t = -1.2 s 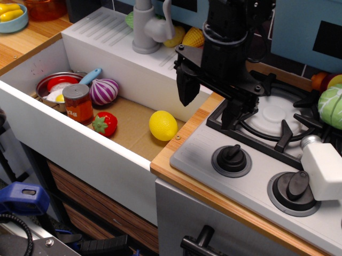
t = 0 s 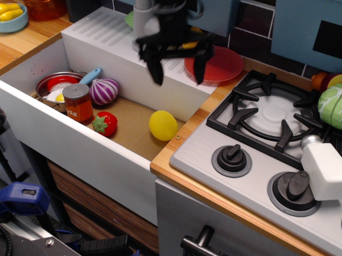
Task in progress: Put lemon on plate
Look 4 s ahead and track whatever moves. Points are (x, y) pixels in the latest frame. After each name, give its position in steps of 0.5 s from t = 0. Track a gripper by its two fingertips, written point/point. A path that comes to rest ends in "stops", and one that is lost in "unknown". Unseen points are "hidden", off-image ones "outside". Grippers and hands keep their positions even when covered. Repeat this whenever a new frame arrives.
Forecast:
yellow lemon: (163, 125) (163, 125) (163, 125) (163, 125) (152, 108) (145, 80) (169, 48) (193, 51) (208, 52)
black robot gripper: (159, 85)/(199, 84) (148, 119)/(185, 117) (145, 130)/(180, 129) (146, 131)/(180, 129) (135, 114)/(169, 115) (127, 86)/(164, 91) (150, 49)/(187, 58) (176, 45)/(212, 54) (192, 42)/(228, 51)

